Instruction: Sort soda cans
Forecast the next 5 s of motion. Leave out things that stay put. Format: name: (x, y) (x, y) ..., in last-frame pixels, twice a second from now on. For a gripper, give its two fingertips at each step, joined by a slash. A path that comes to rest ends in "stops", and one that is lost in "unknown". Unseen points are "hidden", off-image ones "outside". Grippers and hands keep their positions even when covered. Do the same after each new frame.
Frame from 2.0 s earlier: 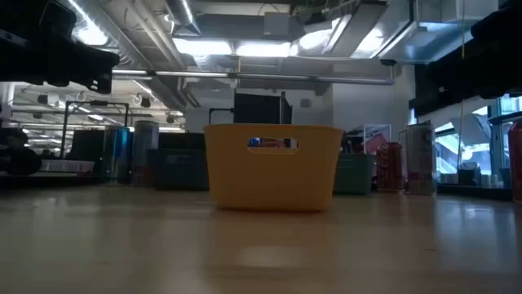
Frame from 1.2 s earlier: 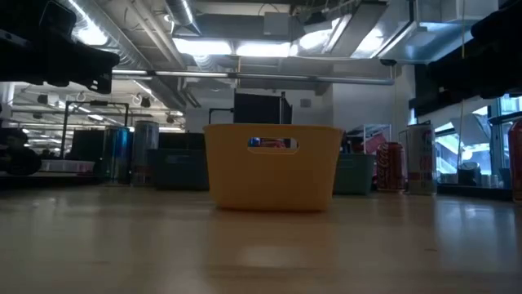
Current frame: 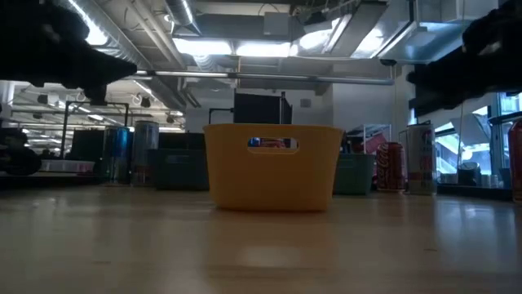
robot's left gripper: (137, 71)/(137, 71) (142, 75)/(142, 75) (139, 44)/(139, 44) (158, 29)/(158, 29) (155, 35)/(155, 35) (150, 51)/(162, 51) (125, 69)/(141, 73) (122, 86)/(138, 90) (116, 112)/(131, 117) (115, 125)/(127, 131) (116, 126)/(129, 134)
robot's right gripper: (406, 81)/(406, 82) (405, 85)/(406, 86) (402, 89)/(403, 89) (403, 91)/(403, 91) (403, 95)/(403, 95) (402, 98)/(402, 98) stops

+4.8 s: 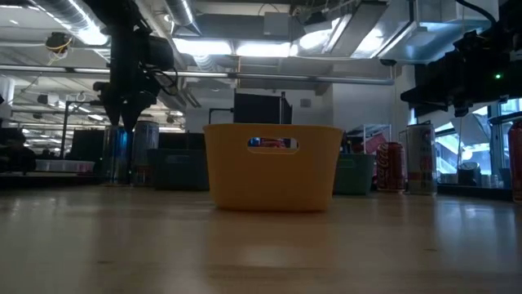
blue and silver Red Bull can: (117, 155) (117, 155) (116, 155) (116, 155) (115, 155) (122, 140) (154, 109) (190, 99) (193, 118) (188, 143) (179, 155)
robot's left gripper: (116, 126)/(129, 132) (115, 131)/(127, 140) (110, 136)/(120, 142) (108, 141)/(121, 146) (107, 147)/(116, 149) (108, 134)/(117, 135) (149, 95)/(158, 93) (181, 103)/(189, 101) (184, 117)/(191, 117) (181, 138)/(187, 138) (169, 148)/(175, 149)

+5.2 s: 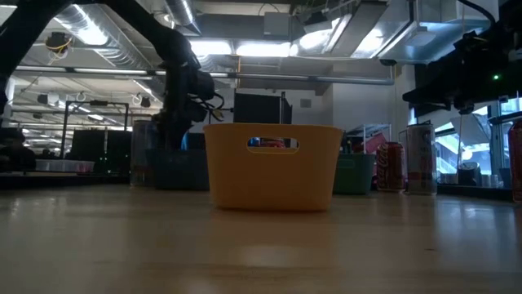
blue and silver Red Bull can: (250, 161) (250, 161) (250, 161) (250, 161) (250, 161) (250, 161) (250, 161) (250, 161) (250, 161) (248, 158) (245, 113)
robot's left gripper: (167, 150)/(174, 152) (170, 141)/(179, 142) (192, 115)/(201, 116) (212, 108)/(223, 108) (225, 104)/(238, 105) (245, 113)/(258, 107) (248, 130)/(258, 126) (244, 146)/(255, 143) (246, 148)/(254, 147) (245, 143)/(252, 143) (241, 101)/(248, 99)

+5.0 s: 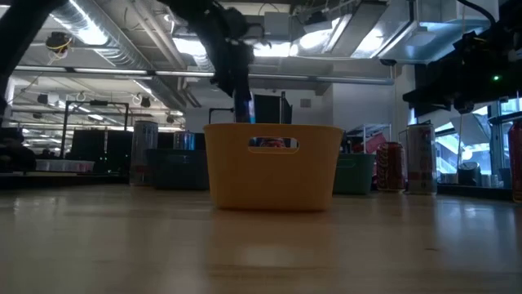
blue and silver Red Bull can: (245, 113) (219, 99) (194, 114) (180, 131) (169, 149) (170, 154) (173, 156) stops
robot's left gripper: (241, 101)/(248, 99) (217, 85)/(224, 82) (196, 99)/(202, 96) (175, 127)/(185, 126) (170, 141)/(181, 140) (168, 140)/(183, 139) (182, 105)/(196, 103) (200, 85)/(212, 80) (222, 73)/(228, 61) (204, 82)/(211, 62) (205, 77)/(214, 58)
robot's right gripper: (404, 100)/(404, 100) (404, 101)/(404, 101) (403, 101)/(403, 101) (403, 101)/(403, 101) (403, 101)/(403, 101) (403, 101)/(403, 101) (403, 98)/(403, 98) (404, 66)/(405, 67) (399, 30)/(399, 31) (396, 7)/(395, 8) outside

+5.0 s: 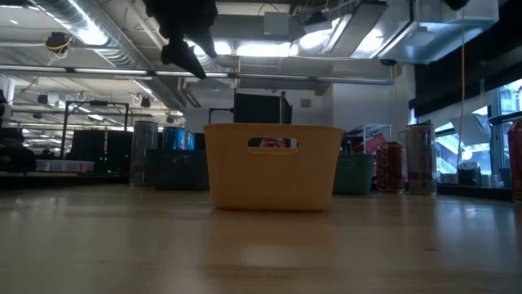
robot's left gripper: (205, 77)/(214, 58) (208, 74)/(217, 55) (217, 69)/(226, 50) stops

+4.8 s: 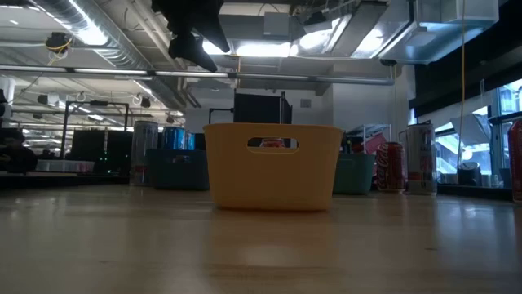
blue and silver Red Bull can: hidden hidden hidden hidden (317, 67) (291, 69) (246, 71) (226, 73) (223, 105) (216, 94) (209, 83)
robot's left gripper: (216, 70)/(227, 52) (216, 70)/(227, 52) (216, 69)/(225, 51) (214, 59)/(213, 35) (221, 46)/(220, 29) (228, 41)/(228, 40) (218, 77)/(218, 77) (225, 83)/(225, 83) (192, 62)/(193, 62) (185, 79)/(186, 79) (191, 90)/(191, 90)
robot's right gripper: outside outside outside outside (374, 46)/(360, 53) (281, 41)/(277, 46) (259, 46)/(258, 52) (231, 44)/(234, 49) (225, 79)/(232, 82) (221, 46)/(226, 53) (206, 44)/(213, 51)

